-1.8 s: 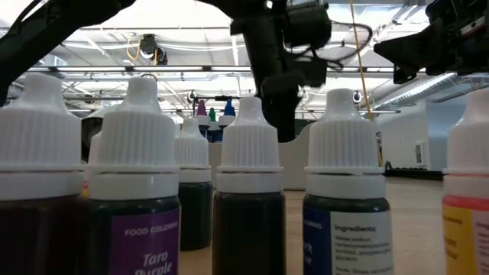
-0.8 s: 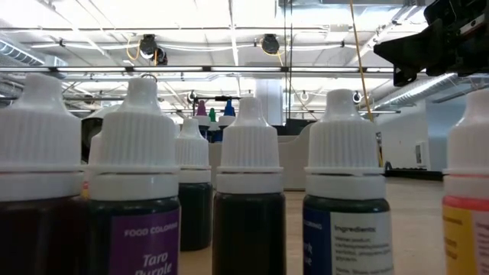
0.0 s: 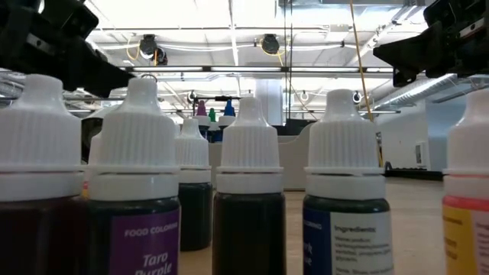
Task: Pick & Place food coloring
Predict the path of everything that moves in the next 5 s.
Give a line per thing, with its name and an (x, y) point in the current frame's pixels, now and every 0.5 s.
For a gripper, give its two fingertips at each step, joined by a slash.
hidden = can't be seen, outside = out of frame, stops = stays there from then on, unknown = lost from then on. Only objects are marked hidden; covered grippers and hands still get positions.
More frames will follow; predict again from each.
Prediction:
red food coloring bottle with yellow label: (487, 218) (487, 218) (487, 218) (487, 218) (487, 218) (487, 218) (477, 217) (464, 217) (457, 213) (338, 43) (269, 72)
robot's left gripper: (138, 79)/(137, 79) (132, 109)/(131, 109) (127, 121)/(126, 121) (131, 113)/(130, 113) stops
robot's right gripper: (381, 75)/(381, 75) (376, 34)/(376, 34) outside outside outside/(384, 26) outside/(385, 85) outside/(384, 198) outside/(387, 218) (454, 244)/(414, 228) outside (264, 81)/(265, 81)

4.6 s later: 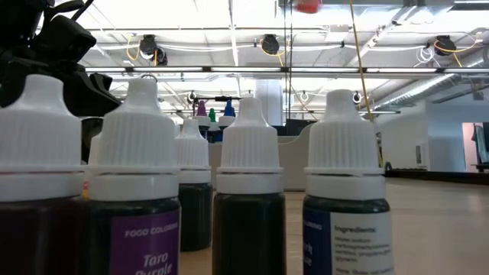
red food coloring bottle with yellow label: (308, 1) (270, 82) (275, 125) (272, 120) (267, 111) (264, 125) hidden hidden hidden hidden hidden
robot's right gripper: outside (266, 98)/(266, 97) (272, 130)/(273, 130) (270, 120)/(270, 120) (261, 135)/(262, 135) (255, 135)/(258, 135) (265, 155)/(269, 154) (269, 159)/(273, 159) (268, 164)/(272, 163) (269, 152)/(275, 153) (270, 33)/(270, 42)

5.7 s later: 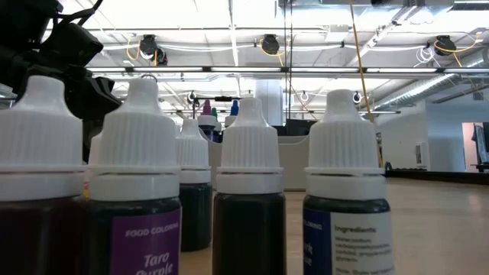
robot's left gripper: (137, 116)/(136, 116) (135, 123)/(134, 123) (95, 62)/(95, 61) outside (26, 103)/outside outside (33, 197)/outside outside outside outside outside
robot's right gripper: outside (383, 35)/(383, 35) (392, 45)/(392, 45) (395, 38)/(395, 38) stops

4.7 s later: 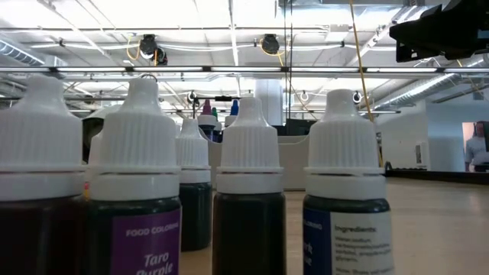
red food coloring bottle with orange label: hidden (184, 7) (278, 49) (293, 82) (287, 81) (287, 87) (290, 106) (283, 125) (284, 133) (285, 141) (286, 143)
robot's left gripper: outside outside (292, 57)/(294, 53) (296, 82)/(301, 79) (286, 75)/(292, 72) (298, 98)/(305, 98) (289, 107)/(298, 108) (285, 121)/(293, 122) (287, 128)/(295, 129) (289, 138)/(296, 139) (291, 142)/(298, 143)

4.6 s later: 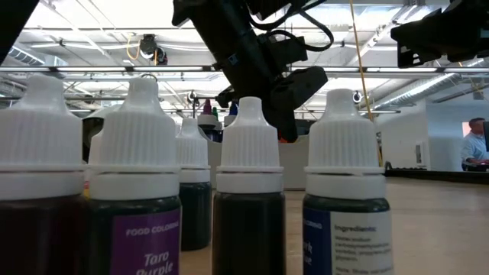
food coloring bottle with dark blue label: (346, 214) (346, 214) (346, 214) (346, 214) (346, 214) (346, 214) (346, 214) (346, 214) (346, 214) (346, 214) (332, 210)
robot's left gripper: (289, 139)/(296, 140) (292, 142)/(299, 144) (296, 138)/(307, 140) outside (122, 18)/(122, 17) (139, 68)/(138, 66) (132, 92)/(131, 91) (126, 105)/(125, 104) (126, 106)/(125, 105) (125, 108)/(124, 107) (133, 110)/(132, 109)
robot's right gripper: (395, 36)/(395, 36) (395, 36)/(395, 36) (395, 36)/(395, 36) (396, 37)/(396, 37) (395, 36)/(395, 36) (379, 8)/(379, 8) (331, 9)/(296, 28) outside/(294, 42) (403, 107)/(314, 135) (386, 267)/(299, 228) (320, 234)/(277, 211)

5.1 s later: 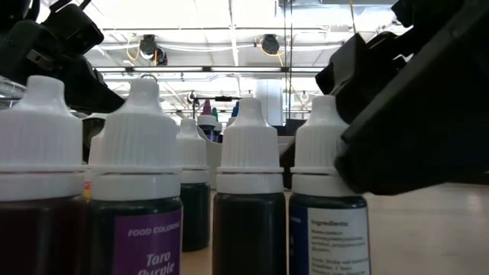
food coloring bottle with dark blue label: (329, 209) (323, 204) (322, 171) (295, 45) (273, 90) (272, 116) (277, 125) (282, 134) (286, 141) hidden hidden
robot's right gripper: (319, 233)/(279, 212) (303, 210)/(285, 204) (326, 187)/(311, 185) (281, 36)/(282, 38) (276, 98)/(277, 98) (268, 123)/(270, 123) (277, 132)/(279, 132) (280, 137)/(282, 137) (281, 141)/(283, 141) (285, 146)/(287, 146) (283, 146)/(286, 146)

